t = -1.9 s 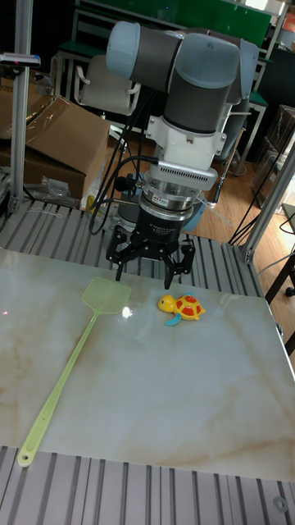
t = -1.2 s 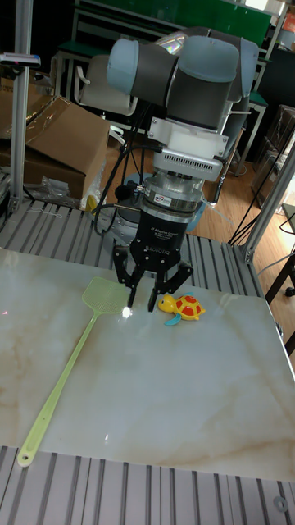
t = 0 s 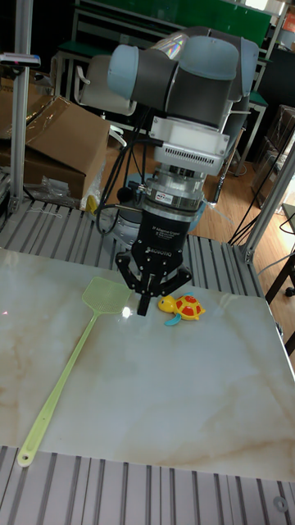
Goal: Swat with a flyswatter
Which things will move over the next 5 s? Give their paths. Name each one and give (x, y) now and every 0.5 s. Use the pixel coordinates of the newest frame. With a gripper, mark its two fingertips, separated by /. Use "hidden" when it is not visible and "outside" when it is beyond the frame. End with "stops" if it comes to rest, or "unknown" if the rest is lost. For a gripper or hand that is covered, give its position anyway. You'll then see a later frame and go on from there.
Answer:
black two-finger gripper: (139, 314)/(144, 315) (139, 303)/(145, 304) (139, 294)/(148, 295) (141, 292)/(156, 293) (141, 301)/(163, 301) (127, 316)/(151, 316) (109, 332)/(132, 333) (88, 342)/(108, 345) (73, 353)/(92, 356) (61, 361)/(80, 366) (57, 365)/(76, 370)

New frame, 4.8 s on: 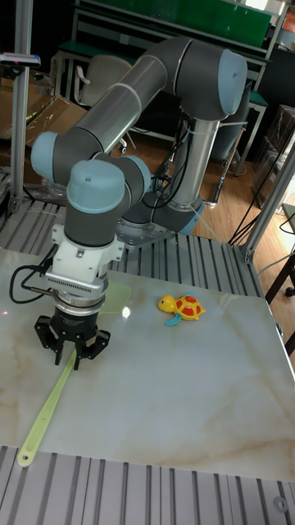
light green flyswatter: (73, 358) (73, 358) (71, 358) (69, 361) (71, 372) (74, 383) (80, 384) (87, 383) (93, 382) (90, 376) (80, 356)
black two-finger gripper: (57, 364)/(76, 369) (56, 366)/(75, 371) (57, 368)/(72, 372) (61, 372)/(70, 375) (63, 383)/(73, 385) (66, 394)/(77, 396) (72, 395)/(84, 396) (80, 394)/(91, 396) (86, 393)/(97, 394) (82, 385)/(93, 388) (70, 364)/(80, 368)

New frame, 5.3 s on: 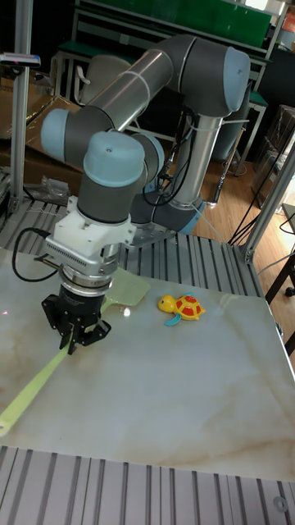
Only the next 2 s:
light green flyswatter: (72, 342) (59, 347) (58, 358) stops
black two-finger gripper: (61, 349)/(70, 354) (47, 353)/(55, 359) (45, 358)/(61, 366) (60, 358)/(80, 364) (89, 357)/(94, 358)

